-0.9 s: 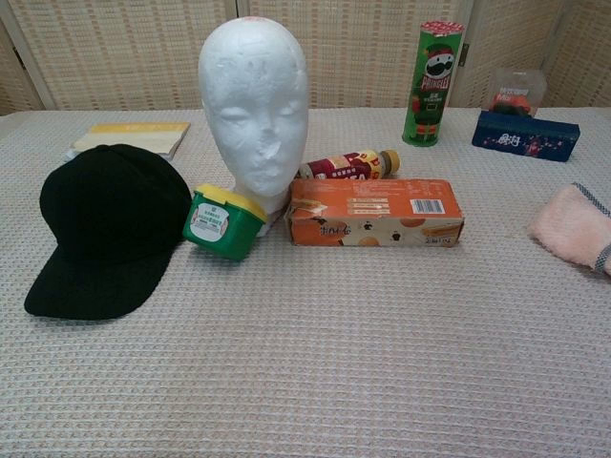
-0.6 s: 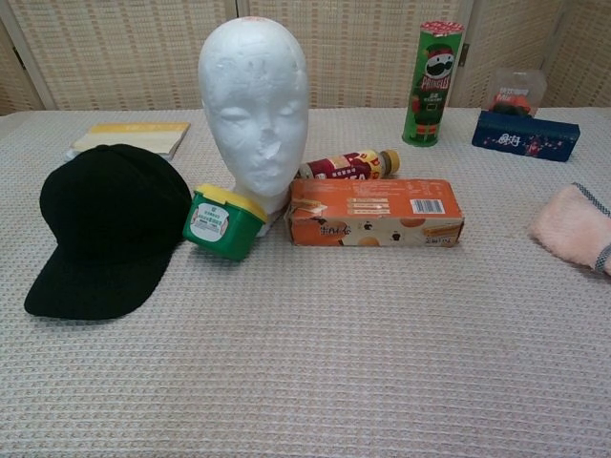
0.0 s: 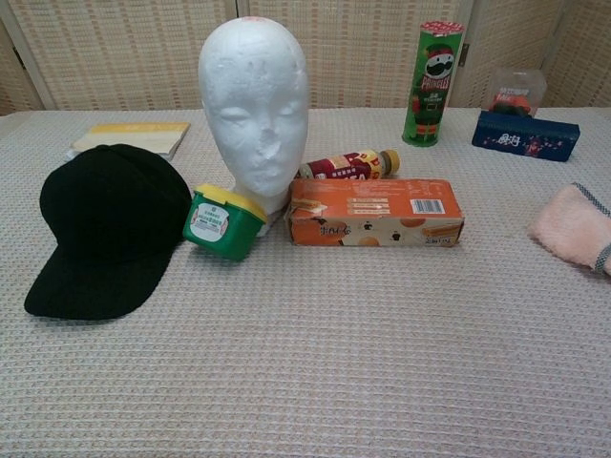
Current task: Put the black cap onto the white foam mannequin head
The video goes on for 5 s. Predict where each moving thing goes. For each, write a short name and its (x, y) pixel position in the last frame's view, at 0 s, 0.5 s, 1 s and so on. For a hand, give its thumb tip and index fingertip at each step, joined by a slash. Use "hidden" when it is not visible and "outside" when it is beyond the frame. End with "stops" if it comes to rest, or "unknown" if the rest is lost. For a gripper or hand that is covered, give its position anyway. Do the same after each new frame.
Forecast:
black baseball cap: (110, 230) (110, 230) (111, 229) (114, 223) (123, 198) (123, 185) (114, 155) (70, 13) hidden (278, 10) (245, 65)
black five-fingered robot hand: outside (15, 356)/(50, 290) (46, 324)/(71, 277) (50, 299)/(56, 277) (52, 257)/(37, 252) (45, 236)/(29, 229) (26, 184)/(11, 176) outside outside (169, 19)/(152, 10) (152, 90)/(136, 79)

